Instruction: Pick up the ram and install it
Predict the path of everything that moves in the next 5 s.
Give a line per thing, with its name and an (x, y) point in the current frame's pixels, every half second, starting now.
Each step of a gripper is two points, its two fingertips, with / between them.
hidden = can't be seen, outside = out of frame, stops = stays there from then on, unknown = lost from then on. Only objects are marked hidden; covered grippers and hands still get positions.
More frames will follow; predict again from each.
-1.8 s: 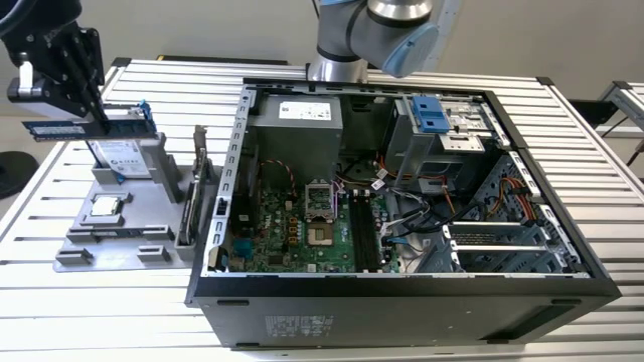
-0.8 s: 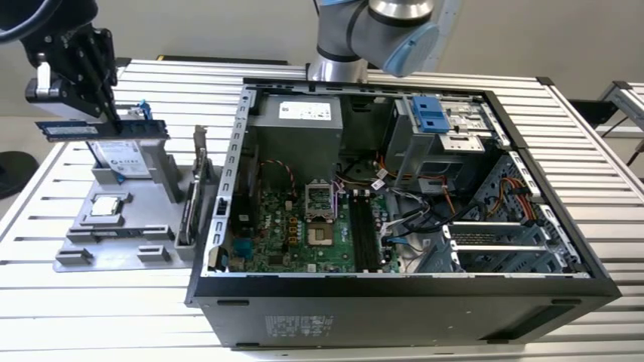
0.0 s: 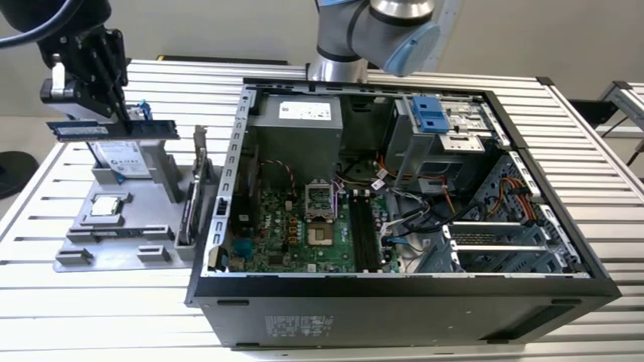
blue RAM stick: (114, 130) (121, 130) (128, 130) (136, 130) (143, 131) (150, 131) (158, 131) (166, 131) (174, 131) (182, 132) (190, 132)
gripper: (122, 133)/(122, 133) (129, 133)/(129, 133) (136, 133)/(136, 133) (144, 133)/(144, 133) (151, 133)/(151, 133) (159, 133)/(159, 133) (167, 133)/(167, 133) (174, 134)/(174, 134) (183, 134)/(183, 134) (191, 134)/(191, 134) (199, 134)/(199, 134)

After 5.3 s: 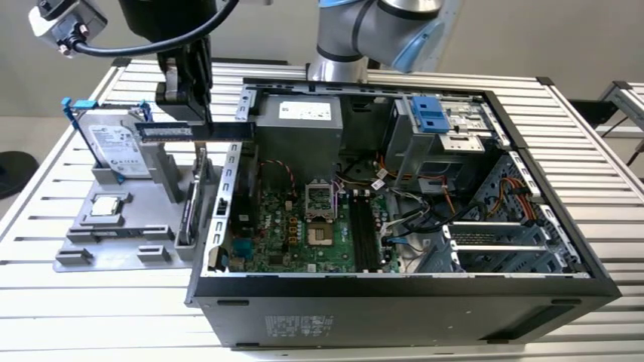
blue RAM stick: (195, 132) (204, 132) (212, 132) (220, 132) (228, 132) (235, 132) (242, 132) (250, 132) (257, 133) (263, 133) (268, 133)
gripper: (205, 134)/(205, 134) (213, 134)/(213, 134) (221, 134)/(221, 134) (228, 135)/(228, 135) (236, 135)/(236, 135) (244, 135)/(244, 135) (252, 135)/(252, 135) (259, 135)/(259, 135) (265, 135)/(265, 135) (270, 135)/(270, 135) (275, 136)/(275, 136)

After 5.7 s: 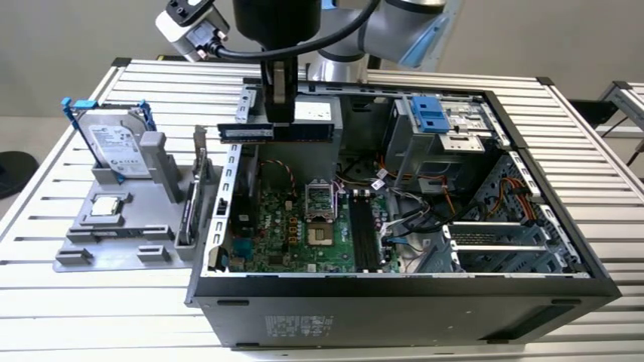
blue RAM stick: (277, 133) (282, 133) (287, 133) (292, 133) (298, 133) (303, 133) (308, 133) (313, 133) (317, 133) (321, 133) (325, 134)
gripper: (283, 136)/(283, 136) (289, 136)/(289, 136) (294, 136)/(294, 136) (300, 136)/(300, 136) (305, 136)/(305, 136) (311, 136)/(311, 136) (316, 136)/(316, 136) (321, 136)/(321, 136) (325, 136)/(325, 136) (329, 137)/(329, 137) (332, 137)/(332, 137)

